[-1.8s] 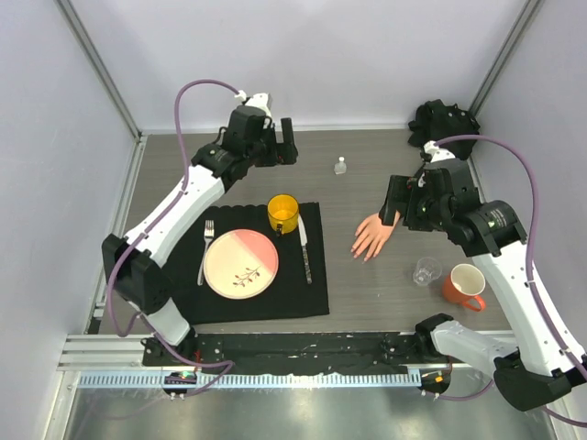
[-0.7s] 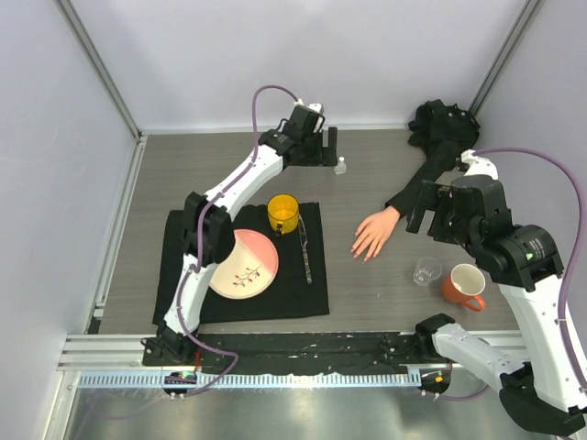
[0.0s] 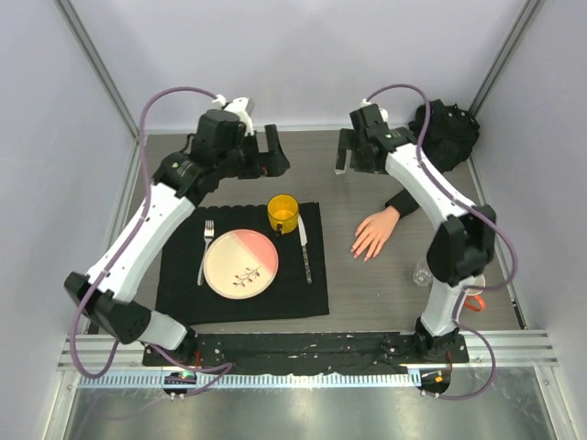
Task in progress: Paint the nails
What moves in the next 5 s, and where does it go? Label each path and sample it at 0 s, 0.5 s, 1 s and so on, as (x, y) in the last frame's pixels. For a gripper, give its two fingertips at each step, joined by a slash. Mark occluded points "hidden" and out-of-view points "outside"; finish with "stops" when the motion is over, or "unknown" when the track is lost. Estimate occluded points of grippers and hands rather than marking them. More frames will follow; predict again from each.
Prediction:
clear nail polish bottle: (340, 168) (340, 168) (340, 168) (340, 168) (344, 171) (354, 179) (361, 199) (359, 215) (355, 207) (352, 202) (353, 198)
white nail polish brush cap: hidden hidden hidden hidden hidden hidden hidden (367, 209) (363, 201) (361, 198) (361, 194)
robot's left gripper: (255, 166)/(288, 163) (235, 184)/(268, 182) (237, 180)/(271, 185) (237, 181)/(271, 187) (236, 183)/(271, 191) (243, 186)/(277, 195) (312, 207)/(333, 224) (344, 205)/(355, 224) (353, 204)/(360, 217) (357, 203)/(361, 210) (355, 202)/(359, 209)
robot's right gripper: (345, 168)/(376, 171) (337, 165)/(358, 165) (336, 164)/(350, 163) (336, 160)/(347, 159) (338, 160)/(342, 160) (344, 169)/(348, 168) (365, 193)/(370, 193) (366, 207)/(371, 208) (360, 195)/(364, 197) (357, 194)/(362, 196) (352, 186)/(370, 192)

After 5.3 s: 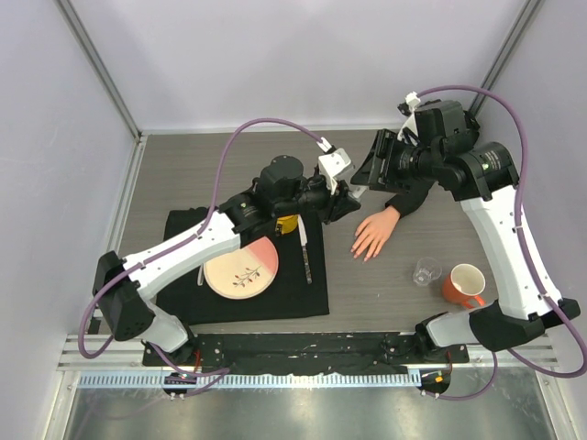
clear nail polish bottle: (353, 195) (352, 195) (346, 199) (336, 205) (337, 188) (338, 181) (337, 195) (343, 225) (337, 196) (337, 185) (336, 189)
white nail polish brush cap: (361, 190) (359, 191) (351, 194) (340, 199) (341, 179) (342, 175) hidden (346, 209) (339, 185) (338, 177) hidden
robot's left gripper: (355, 198)/(360, 205) (355, 197)/(359, 204) (352, 220)/(353, 226) (345, 217)/(346, 223) (337, 188)/(342, 193) (340, 183)/(346, 188) (342, 203)/(346, 208) (350, 230)/(350, 235) (338, 198)/(342, 204) (338, 189)/(342, 195) (338, 186)/(343, 192)
robot's right gripper: (353, 181)/(370, 186) (352, 186)/(360, 188) (343, 206)/(346, 205) (340, 197)/(355, 190) (348, 161)/(362, 167) (340, 169)/(350, 172) (335, 192)/(338, 191) (336, 213)/(342, 206) (344, 171)/(361, 171) (336, 171)/(351, 171) (340, 175)/(341, 175)

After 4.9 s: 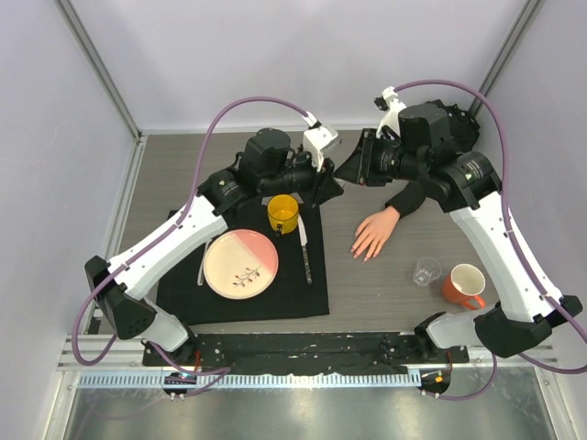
clear nail polish bottle: (337, 182) (335, 211) (329, 200) (320, 181) (324, 177) (324, 184) (326, 196) (317, 184) (317, 179) (321, 204) (325, 232)
white nail polish brush cap: hidden (338, 200) (332, 189) (324, 171) (327, 168) hidden (330, 191) (320, 174) hidden hidden (331, 220)
robot's left gripper: (339, 185)/(344, 191) (337, 215)/(338, 221) (332, 204)/(334, 211) (321, 184)/(326, 190) (327, 177)/(332, 183) (331, 192)/(334, 198) (337, 227)/(336, 233) (317, 187)/(321, 194) (318, 181)/(324, 187) (320, 189)/(325, 195) (329, 237)/(329, 243)
robot's right gripper: (339, 174)/(342, 174) (335, 203)/(336, 201) (333, 190)/(347, 182) (334, 155)/(352, 157) (325, 164)/(334, 165) (326, 180)/(331, 179) (330, 219)/(337, 207) (329, 169)/(348, 167) (318, 165)/(336, 166) (320, 180)/(321, 180) (324, 226)/(325, 223)

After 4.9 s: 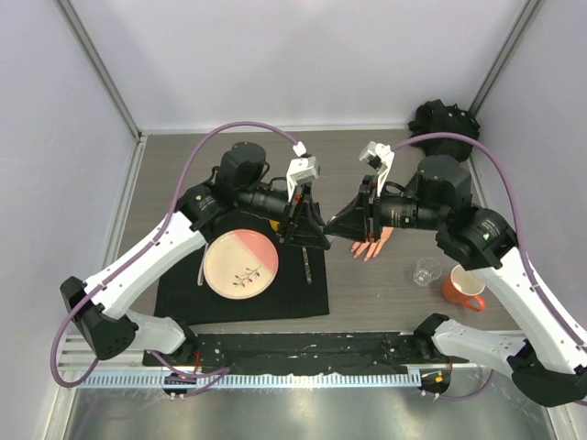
clear nail polish bottle: (326, 236) (321, 210) (319, 190) (321, 188) (319, 209) (311, 188) (311, 172) (311, 169) (315, 201) (316, 204) (314, 192)
white nail polish brush cap: (332, 224) (326, 199) (325, 181) hidden (327, 206) (318, 178) (315, 164) hidden (322, 192) (324, 192) (320, 185)
robot's left gripper: (331, 237)/(330, 244) (323, 209)/(325, 216) (322, 190)/(327, 197) (326, 183)/(331, 190) (327, 221)/(325, 227) (317, 186)/(319, 194) (312, 173)/(317, 180) (313, 169)/(318, 175) (319, 204)/(321, 210) (326, 215)/(324, 222) (325, 193)/(325, 201)
robot's right gripper: (324, 226)/(326, 223) (329, 196)/(351, 188) (322, 168)/(342, 170) (325, 174)/(329, 174) (321, 210)/(322, 206) (331, 186)/(351, 177) (311, 149)/(331, 152) (311, 156)/(320, 157) (317, 190)/(319, 188) (321, 199)/(323, 193) (321, 170)/(339, 159)

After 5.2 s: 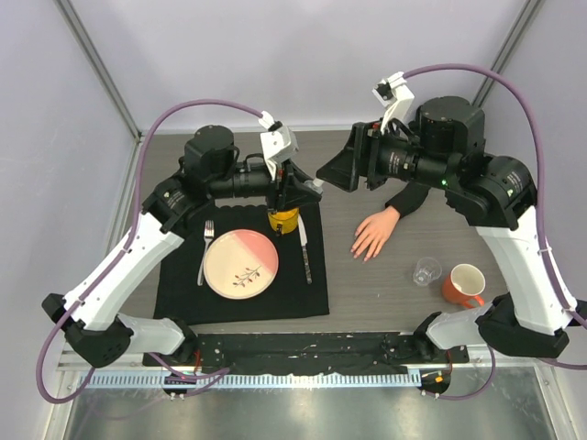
clear nail polish bottle: (313, 187) (303, 180) (303, 181) (307, 191) (314, 211) (313, 207) stops
white nail polish brush cap: (318, 182) (307, 174) (309, 176) (312, 186) (321, 206) (322, 201) stops
robot's left gripper: (319, 188)/(322, 196) (306, 178)/(311, 186) (306, 179)/(310, 187) (311, 193)/(314, 202) (321, 215)/(322, 224) (319, 209)/(320, 218) stops
robot's right gripper: (319, 171)/(338, 164) (309, 166)/(326, 166) (307, 168)/(314, 168) (313, 179)/(317, 178) (320, 200)/(323, 196) (322, 192)/(325, 189) (323, 190)/(326, 187) stops

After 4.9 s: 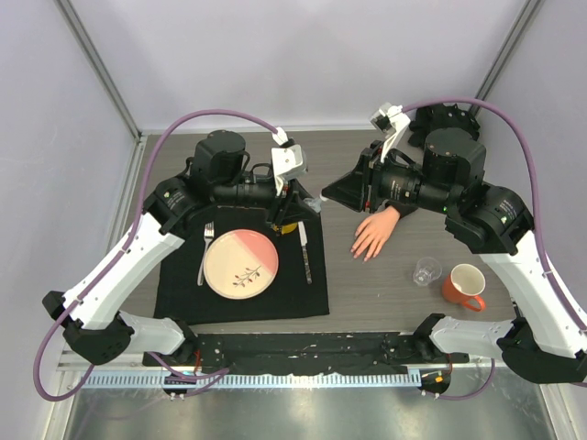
clear nail polish bottle: (313, 205) (312, 207) (312, 207) (312, 209) (308, 207) (294, 188) (294, 174) (303, 170) (309, 169) stops
robot's left gripper: (317, 207)/(319, 215) (316, 210)/(318, 218) (316, 210)/(317, 218) (316, 210)/(317, 218) (314, 210)/(316, 219) (290, 185)/(295, 192) (296, 174)/(302, 181) (305, 174)/(311, 181) (312, 172)/(317, 179) stops
robot's right gripper: (325, 189)/(329, 186) (325, 188)/(328, 185) (325, 188)/(328, 184) (325, 187)/(329, 184) (328, 185)/(332, 182) (362, 214)/(367, 212) (368, 249)/(373, 247) (372, 247)/(376, 244) (363, 249)/(366, 246) stops

